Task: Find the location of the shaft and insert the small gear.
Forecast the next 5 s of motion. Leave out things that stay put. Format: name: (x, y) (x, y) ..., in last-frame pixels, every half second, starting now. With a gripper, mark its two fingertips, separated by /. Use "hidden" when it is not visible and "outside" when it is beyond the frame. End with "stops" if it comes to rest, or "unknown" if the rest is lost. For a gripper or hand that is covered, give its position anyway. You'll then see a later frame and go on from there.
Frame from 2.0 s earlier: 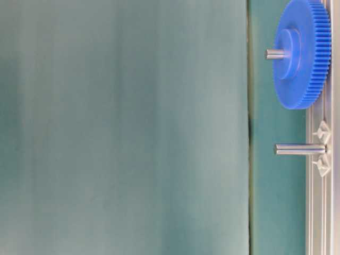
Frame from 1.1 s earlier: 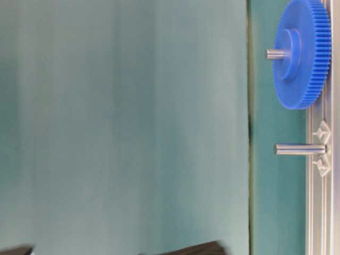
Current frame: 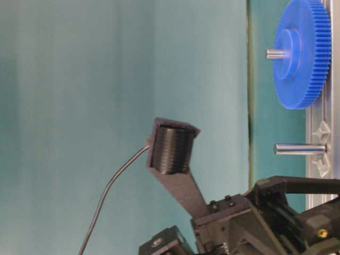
small blue gear: hidden hidden hidden hidden (273, 153) (273, 152) (273, 151) (273, 150) (299, 150) stops
black robot gripper: (339, 205)/(339, 187) (339, 205)/(339, 189) (339, 202)/(339, 190) (312, 184)/(306, 172) (284, 167)/(271, 155) (273, 159)/(257, 147) (273, 157)/(258, 146) (273, 155)/(258, 144) (248, 135)/(229, 129) (225, 142)/(208, 134) (191, 176)/(182, 164)

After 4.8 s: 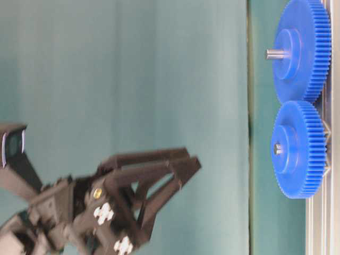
black robot gripper: (200, 163)/(188, 153) (178, 196)/(173, 183) (176, 190)/(172, 180) (174, 188)/(171, 181) (171, 207)/(169, 196) (164, 237)/(164, 223) (167, 254)/(166, 250) outside outside outside outside

